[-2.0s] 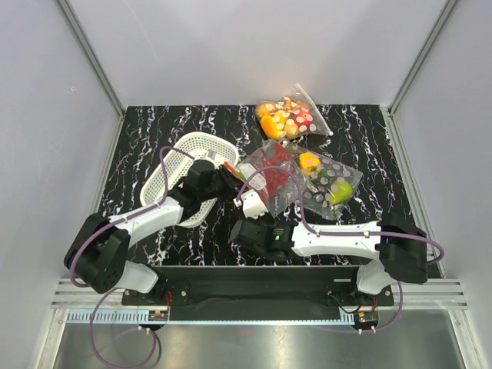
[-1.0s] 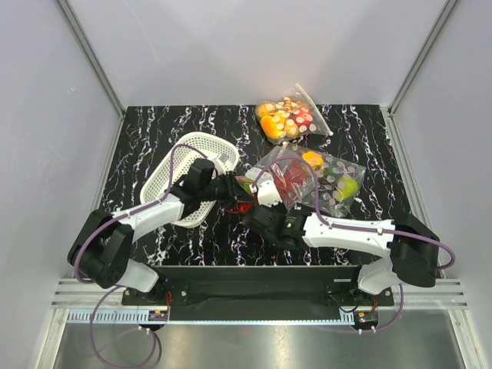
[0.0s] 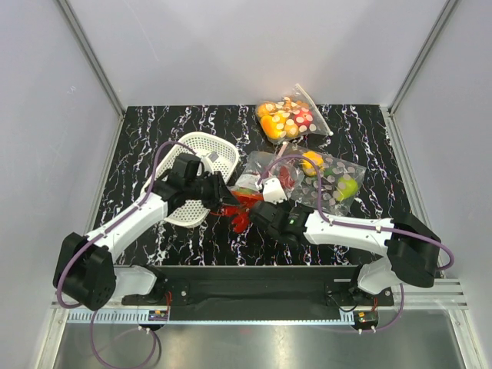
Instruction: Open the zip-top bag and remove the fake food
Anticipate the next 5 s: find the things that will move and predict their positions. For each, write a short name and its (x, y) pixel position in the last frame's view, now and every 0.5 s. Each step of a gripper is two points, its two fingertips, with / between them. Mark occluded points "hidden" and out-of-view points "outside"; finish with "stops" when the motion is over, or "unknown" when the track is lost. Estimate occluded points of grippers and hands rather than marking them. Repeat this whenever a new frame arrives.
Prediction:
clear zip-top bag with orange zipper: (267, 182) (266, 177) (263, 185) (261, 193) (261, 200) (260, 218) (259, 227) (258, 227) (254, 223) (252, 216) (261, 210)
red toy lobster: (258, 198) (258, 196) (252, 204) (249, 214) (248, 224) (250, 232) (249, 236) (245, 237) (240, 235) (239, 233) (241, 229)
robot's left gripper: (236, 205)/(239, 204) (237, 201)/(239, 200) (233, 215)/(235, 214) (229, 225)/(232, 224) (229, 236)/(232, 235) (229, 238)/(232, 238) (226, 241)/(229, 241) (223, 241)/(226, 241) (218, 239)/(222, 240) stops
robot's right gripper: (284, 212)/(284, 212) (280, 212)/(280, 212) (280, 209)/(280, 209) (282, 206)/(282, 206) (279, 204)/(279, 204) (262, 199)/(284, 190) (247, 206)/(267, 194) (248, 217)/(257, 212) (250, 211)/(250, 211) (255, 203)/(255, 203) (264, 193)/(264, 193)

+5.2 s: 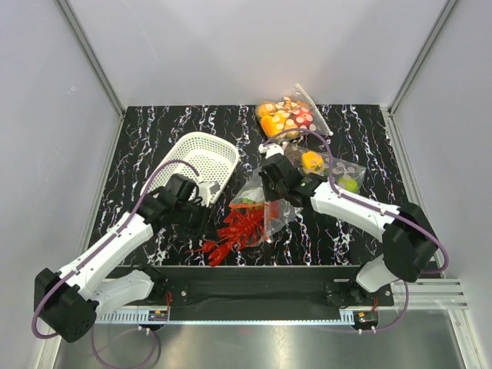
clear zip-top bag with orange zipper: (264, 208) (267, 208) (271, 209) (273, 208) (275, 207) (272, 203) stops
red toy lobster: (241, 228) (244, 228) (244, 225) (249, 221) (251, 217) (252, 212) (249, 209) (247, 206) (244, 204) (242, 202) (241, 200)
green toy apple: (249, 207) (252, 207) (255, 205) (260, 203) (261, 202) (259, 200) (257, 200) (258, 203) stops
robot's left gripper: (215, 238)/(219, 239) (218, 236)/(221, 237) (218, 227)/(221, 229) (224, 215)/(227, 216) (225, 208)/(229, 209) (228, 204)/(231, 205) (226, 202)/(229, 203) (223, 194)/(226, 195) (222, 188)/(225, 188) (219, 186)/(222, 186) (219, 184)/(222, 184)
robot's right gripper: (266, 191)/(266, 191) (270, 188)/(270, 188) (276, 191)/(276, 191) (284, 196)/(284, 196) (286, 195)/(286, 195) (283, 201)/(298, 198) (268, 223)/(281, 219) (272, 227)/(272, 227) (268, 231)/(268, 231) (262, 228)/(262, 228) (260, 227)/(260, 227)

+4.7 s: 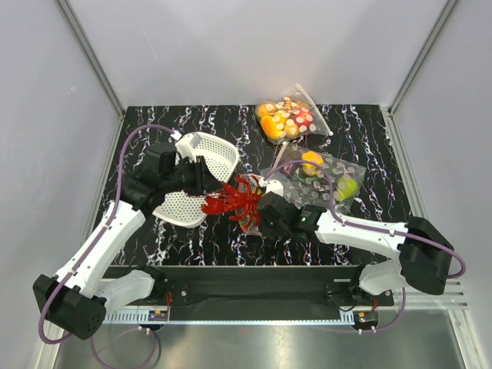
red toy lobster: (241, 201) (240, 199) (242, 206) (245, 213) (247, 220) (236, 209) (225, 198) (213, 186) (199, 175) (192, 171) (195, 174)
green toy apple: (260, 201) (263, 201) (266, 201) (270, 202) (273, 203) (271, 203) (270, 204) (268, 204) (266, 203) stops
robot's left gripper: (219, 185)/(222, 185) (219, 182)/(222, 182) (221, 189)/(224, 189) (220, 201)/(222, 202) (219, 210)/(222, 211) (218, 211)/(221, 213) (208, 196)/(212, 198) (179, 168)/(184, 169) (169, 167)/(173, 166) (165, 179)/(180, 174) (163, 160)/(190, 159)
robot's right gripper: (260, 228)/(260, 228) (259, 228)/(259, 228) (271, 225)/(271, 225) (284, 218)/(284, 218) (297, 215)/(297, 215) (299, 215)/(299, 215) (299, 218)/(299, 218) (298, 215)/(298, 215) (294, 215)/(294, 215) (291, 216)/(291, 216) (289, 216)/(289, 216)

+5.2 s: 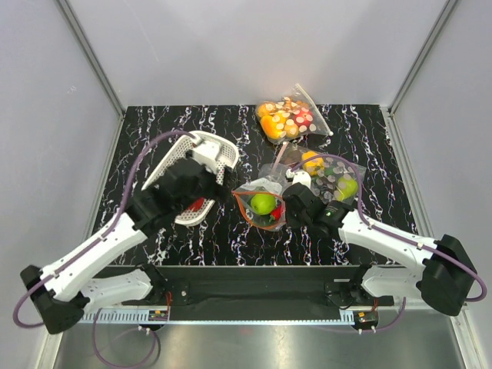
green toy apple: (263, 203) (267, 202) (268, 202) (271, 201) (270, 201) (269, 201) (265, 209) (247, 204) hidden (168, 191) hidden
robot's left gripper: (210, 171)/(233, 181) (252, 195)/(270, 209) (258, 198)/(274, 210) (255, 191)/(273, 204) (259, 192)/(274, 203) (259, 194)/(273, 206) (256, 203)/(269, 216) (242, 201)/(254, 216) (181, 166)/(201, 166) (155, 187)/(174, 181) (155, 189)/(180, 182)
robot's right gripper: (287, 216)/(287, 216) (287, 215)/(287, 215) (286, 218)/(286, 218) (282, 221)/(282, 221) (278, 223)/(278, 223) (283, 223)/(283, 223) stops

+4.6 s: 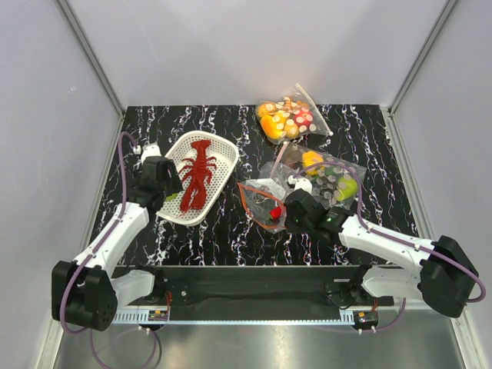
clear zip-top bag with orange zipper: (270, 198) (270, 198) (276, 197) (280, 195) (277, 196) (278, 196) (278, 195) (279, 194) (281, 193) (281, 191) (278, 188)
red toy chili pepper: (281, 210) (281, 210) (281, 208) (283, 204) (284, 203) (283, 202) (284, 202) (283, 201) (282, 201) (279, 207) (274, 218)
robot's left gripper: (155, 188)/(174, 182) (167, 186)/(193, 183) (243, 186)/(262, 199) (265, 203)/(277, 214) (264, 200)/(278, 213) (265, 197)/(279, 209) (268, 196)/(278, 205) (271, 199)/(276, 204) (267, 198)/(273, 203) (261, 210)/(267, 214) (253, 230)/(257, 234)
robot's right gripper: (286, 223)/(286, 223) (286, 223)/(286, 223) (288, 222)/(288, 222) (288, 221)/(288, 221) (287, 222)/(287, 222) (284, 223)/(284, 223) (282, 222)/(282, 222) (284, 222)/(284, 222) (286, 223)/(286, 223) (293, 221)/(293, 221) (296, 212)/(296, 212)

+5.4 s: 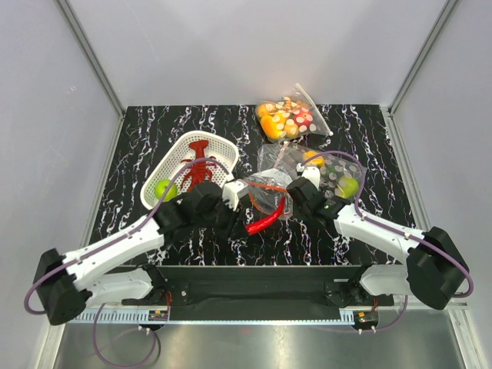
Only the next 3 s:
clear zip-top bag with orange zipper: (274, 184) (275, 188) (277, 194) stops
red toy chili pepper: (266, 219) (229, 186) (193, 158) (190, 170) (187, 180) stops
robot's left gripper: (243, 231)/(248, 234) (204, 191)/(210, 191) (184, 181)/(190, 180) (176, 190)/(196, 186) (168, 187)/(194, 181) (155, 159)/(184, 156) (153, 153)/(183, 151)
robot's right gripper: (298, 209)/(298, 209) (285, 211)/(304, 210) (287, 208)/(312, 206) (290, 209)/(315, 207) (298, 207)/(325, 205) (317, 172)/(344, 175) (335, 156)/(362, 162)

